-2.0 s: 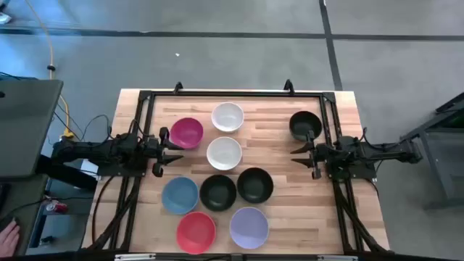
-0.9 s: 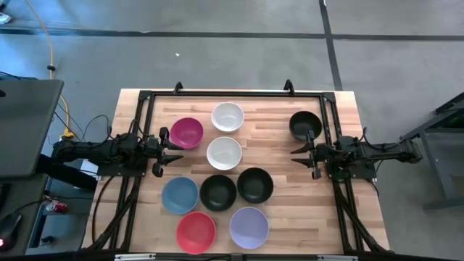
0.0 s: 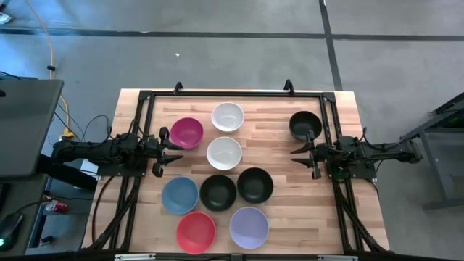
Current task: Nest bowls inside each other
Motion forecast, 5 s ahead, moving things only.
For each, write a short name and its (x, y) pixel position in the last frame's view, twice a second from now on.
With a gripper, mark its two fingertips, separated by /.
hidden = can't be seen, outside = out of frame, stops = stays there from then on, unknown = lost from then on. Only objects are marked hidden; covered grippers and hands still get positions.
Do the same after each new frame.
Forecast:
robot's right gripper: (291, 159)/(290, 154) (291, 159)/(290, 154) (291, 159)/(290, 154) (291, 159)/(290, 154) (291, 159)/(290, 153) (302, 156)/(300, 150) (303, 158)/(301, 152) (300, 160)/(298, 154) (300, 160)/(298, 154) (295, 147)/(294, 142) (294, 126)/(297, 122)

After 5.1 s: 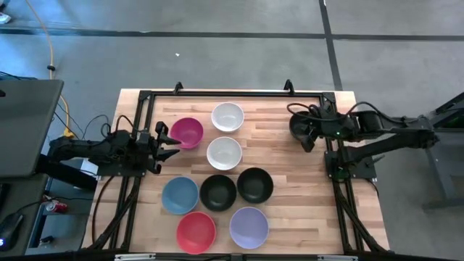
black bowl: (305, 126) (305, 126) (305, 126) (305, 126) (305, 126) (305, 126) (305, 126) (305, 126) (305, 126) (300, 123) (293, 122)
robot's left gripper: (181, 143)/(180, 150) (182, 137)/(181, 144) (195, 136)/(195, 143) stops
robot's right gripper: (294, 126)/(297, 122) (316, 123)/(321, 120) (328, 115)/(334, 114) (324, 113)/(329, 111) (326, 116)/(331, 114) (307, 118)/(311, 116) (301, 114)/(304, 111) (308, 113)/(311, 109) (305, 114)/(307, 110) (306, 112)/(306, 111) (304, 113)/(304, 113)

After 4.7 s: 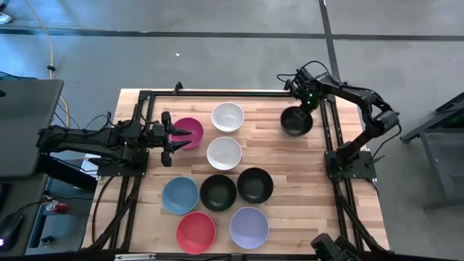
black bowl: (297, 121) (290, 123) (276, 119) (258, 123) (237, 135) (227, 148) (225, 153) stops
robot's left gripper: (192, 134)/(192, 141) (192, 134)/(192, 141) (192, 138)/(192, 145) (188, 139)/(189, 145) (180, 129)/(183, 134) stops
robot's right gripper: (305, 111)/(305, 111) (301, 115)/(301, 115) (288, 110)/(288, 110) (270, 115)/(270, 115) (250, 126)/(250, 126) (233, 135)/(233, 135) (234, 138)/(234, 138) (233, 140)/(236, 136) (235, 136)/(235, 136) (234, 138)/(234, 138) (235, 140)/(235, 140)

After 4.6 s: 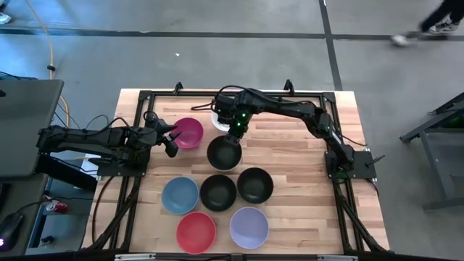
robot's left gripper: (178, 127)/(182, 131) (178, 127)/(182, 131) (178, 127)/(182, 131) (178, 127)/(182, 131) (179, 127)/(182, 132) (179, 127)/(182, 132) (179, 128)/(182, 132) (177, 124)/(181, 128) (177, 119)/(181, 122) (180, 115)/(184, 119) (184, 113)/(186, 118)
robot's right gripper: (234, 138)/(234, 138) (235, 141)/(235, 141) (235, 140)/(235, 140) (236, 138)/(236, 138) (236, 137)/(236, 137) (235, 138)/(235, 138) (233, 139)/(233, 139) (226, 128)/(226, 123) (232, 114)/(231, 108) (249, 109)/(249, 103) (261, 115)/(259, 109)

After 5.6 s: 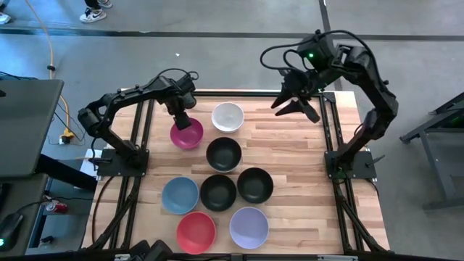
magenta bowl: (186, 133) (186, 133) (186, 133) (186, 133) (186, 133) (185, 134) (193, 129) (205, 135) (216, 148) (220, 151) (222, 151)
robot's left gripper: (180, 115)/(182, 120) (181, 116)/(183, 120) (179, 116)/(182, 121) (179, 120)/(181, 125) (179, 120)/(180, 121) (179, 121)/(179, 121) (187, 113)/(187, 113) (202, 117)/(202, 117) (215, 132)/(215, 132) (224, 134)/(224, 134) (221, 134)/(221, 134)

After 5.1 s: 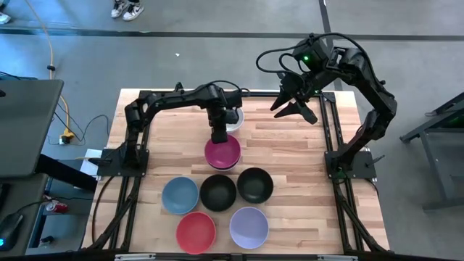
robot's left gripper: (221, 135)/(221, 135) (221, 136)/(221, 136) (221, 137)/(221, 138) (229, 128)/(229, 134) (223, 102)/(225, 108) (215, 98)/(218, 103) (214, 100)/(216, 105) (215, 105)/(218, 110) stops
robot's right gripper: (274, 117)/(271, 111) (270, 124)/(267, 118) (269, 124)/(266, 118) (269, 124)/(266, 118) (270, 127)/(268, 122) (271, 131)/(267, 126) (268, 126)/(264, 121) stops

